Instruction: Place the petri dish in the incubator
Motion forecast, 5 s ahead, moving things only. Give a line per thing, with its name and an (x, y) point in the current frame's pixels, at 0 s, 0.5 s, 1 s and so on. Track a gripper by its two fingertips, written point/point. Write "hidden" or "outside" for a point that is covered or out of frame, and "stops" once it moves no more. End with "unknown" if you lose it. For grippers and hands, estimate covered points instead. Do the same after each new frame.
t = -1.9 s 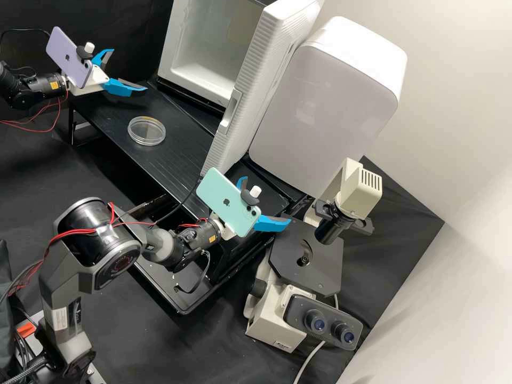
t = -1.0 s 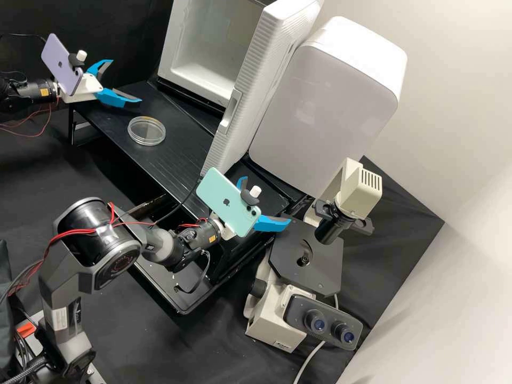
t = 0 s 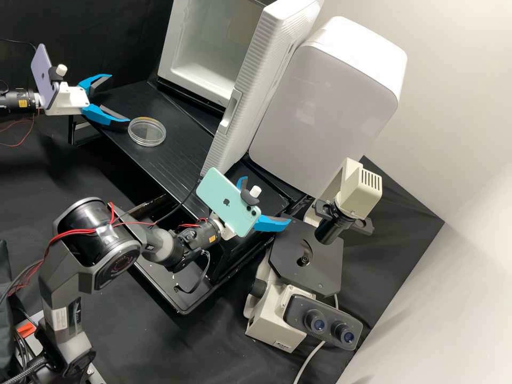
left gripper: (131, 121)/(112, 75) (130, 130)/(122, 86) (141, 132)/(134, 96) (150, 126)/(141, 98) (152, 137)/(149, 99) (153, 139)/(150, 106) (155, 137)/(152, 106) (158, 138)/(155, 105) (159, 138)/(156, 103) (158, 137)/(154, 101) (158, 130)/(153, 93)

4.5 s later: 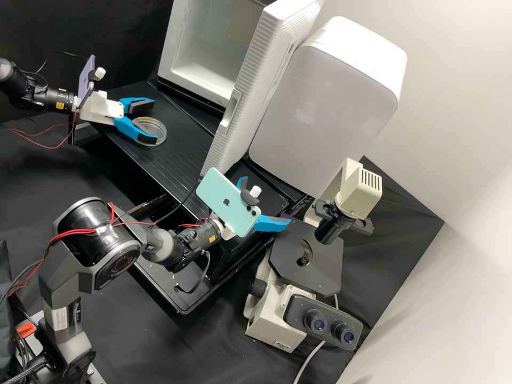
clear petri dish: (148, 131) (147, 127) (146, 123) (146, 121) (146, 121) (146, 121) (150, 120) stops
left gripper: (158, 137)/(154, 101) (158, 130)/(153, 93) (158, 124)/(151, 85) (152, 130)/(146, 94) (145, 133)/(138, 100) (146, 128)/(133, 94) (156, 129)/(142, 92) (160, 130)/(147, 93) (160, 129)/(148, 93) (161, 128)/(148, 94) (155, 129)/(143, 96)

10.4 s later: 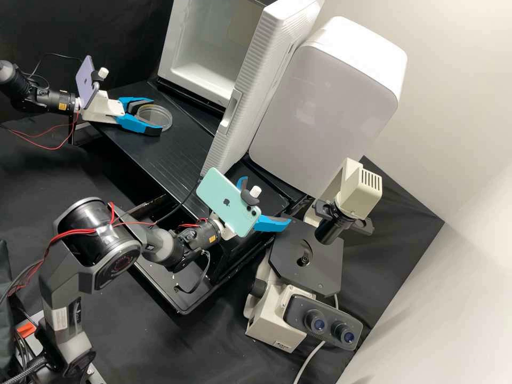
clear petri dish: (154, 118) (153, 109) (151, 102) (150, 94) (158, 82) (178, 73) (195, 69) (203, 69) (205, 72) stops
left gripper: (162, 129)/(154, 100) (162, 120)/(154, 91) (161, 114)/(153, 84) (161, 106)/(151, 77) (169, 95)/(158, 64) (186, 88)/(179, 54) (204, 82)/(195, 50) (216, 78)/(200, 53) (222, 75)/(202, 57) (224, 74)/(203, 55) (224, 77)/(201, 51)

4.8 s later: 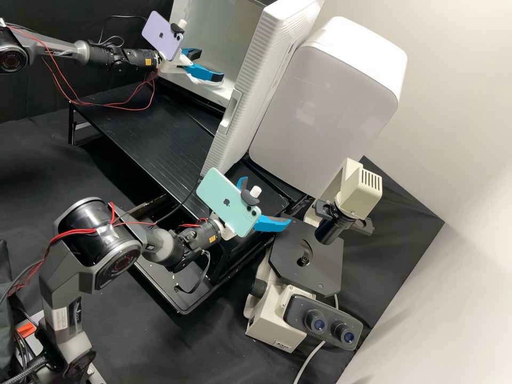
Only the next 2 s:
left gripper: (225, 74)/(202, 50) (222, 80)/(198, 52) (219, 86)/(194, 53) (214, 86)/(187, 51) (210, 85)/(182, 49)

